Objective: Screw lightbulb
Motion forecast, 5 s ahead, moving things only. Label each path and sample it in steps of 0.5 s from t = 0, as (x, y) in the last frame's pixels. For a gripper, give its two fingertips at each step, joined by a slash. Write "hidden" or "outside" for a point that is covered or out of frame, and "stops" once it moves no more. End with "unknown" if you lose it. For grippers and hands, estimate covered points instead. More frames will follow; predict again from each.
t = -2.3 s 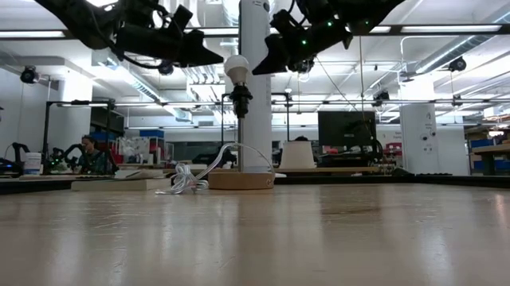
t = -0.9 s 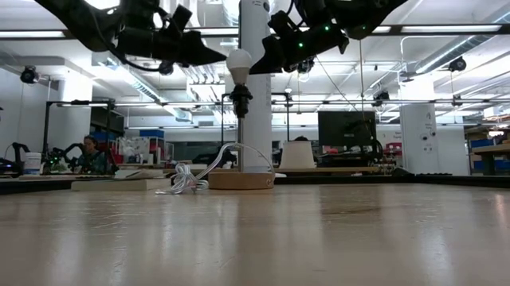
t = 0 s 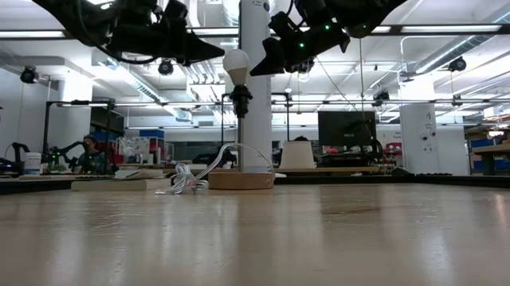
robot's left gripper: (223, 53)/(223, 53) (228, 63)/(228, 63) (230, 63)/(230, 63) (228, 67)/(228, 67) (225, 63)/(225, 63) (221, 59)/(221, 59) (226, 59)/(226, 59) (226, 58)/(226, 58) (225, 62)/(225, 62) (224, 57)/(224, 57) (222, 63)/(222, 63)

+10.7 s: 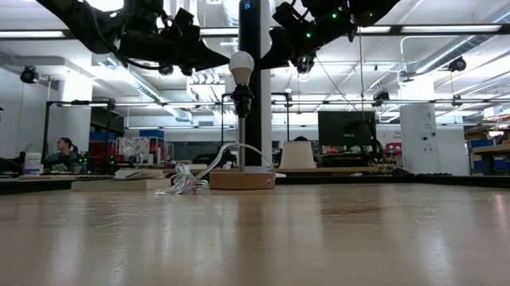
robot's left gripper: (229, 61)/(229, 61) (225, 65)/(225, 65) (229, 62)/(229, 62) (228, 67)/(228, 67) (230, 59)/(230, 59) (231, 68)/(231, 68) (228, 63)/(228, 63) (227, 64)/(227, 64) (224, 74)/(224, 74) (226, 62)/(226, 62) (223, 69)/(223, 69)

